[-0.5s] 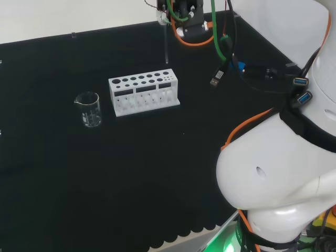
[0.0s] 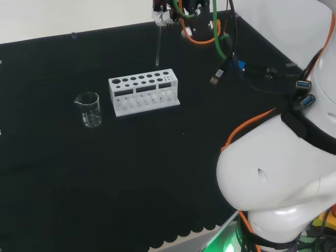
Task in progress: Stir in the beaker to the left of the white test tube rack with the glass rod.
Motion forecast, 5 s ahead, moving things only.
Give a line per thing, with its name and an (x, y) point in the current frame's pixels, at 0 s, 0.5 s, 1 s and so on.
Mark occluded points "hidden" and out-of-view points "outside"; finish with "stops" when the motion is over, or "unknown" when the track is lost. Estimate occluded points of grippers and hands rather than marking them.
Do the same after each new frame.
glass rod: (160, 33) (152, 34) (144, 35) (121, 40) (97, 45) (93, 50) (89, 53) (81, 62) (76, 70) (78, 69) (82, 66)
robot's hand: (162, 17) (160, 17) (146, 20) (117, 22) (100, 24) (95, 29) (90, 28) (81, 40) (75, 51) (76, 50) (81, 45)

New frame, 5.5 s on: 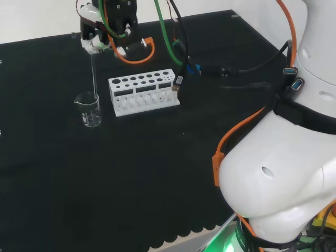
glass rod: (93, 66) (96, 72) (77, 88) (77, 86) (81, 79) (84, 82) (86, 84) (80, 85) (74, 83) (80, 78) (85, 78)
robot's hand: (94, 46) (101, 52) (69, 74) (69, 69) (80, 57) (85, 62) (86, 66) (80, 66) (68, 65) (80, 59) (85, 59)

